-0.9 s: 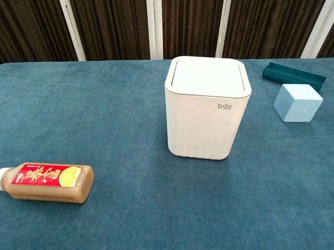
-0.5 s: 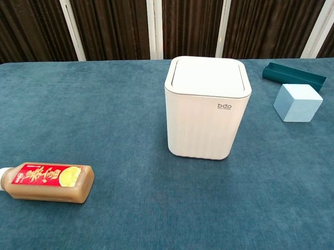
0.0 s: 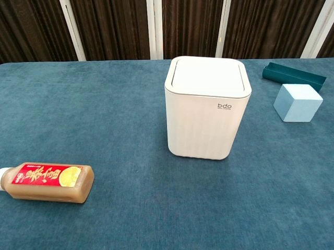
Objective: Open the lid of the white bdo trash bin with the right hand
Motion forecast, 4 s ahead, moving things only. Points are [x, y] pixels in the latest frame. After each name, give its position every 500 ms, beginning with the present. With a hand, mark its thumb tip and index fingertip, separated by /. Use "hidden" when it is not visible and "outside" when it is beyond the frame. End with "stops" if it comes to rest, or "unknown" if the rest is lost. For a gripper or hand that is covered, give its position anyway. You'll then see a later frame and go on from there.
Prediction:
white bdo trash bin with hinged lid: [206, 106] [206, 106] [206, 106] [206, 106] [206, 106] [205, 105] [206, 103] [208, 96] [208, 89]
black and white robot hand: outside outside [330, 108]/[299, 54] [310, 111]/[268, 62] [286, 116]/[239, 70] [265, 121]/[221, 80] [270, 111]/[232, 68] [282, 99]/[247, 51] outside

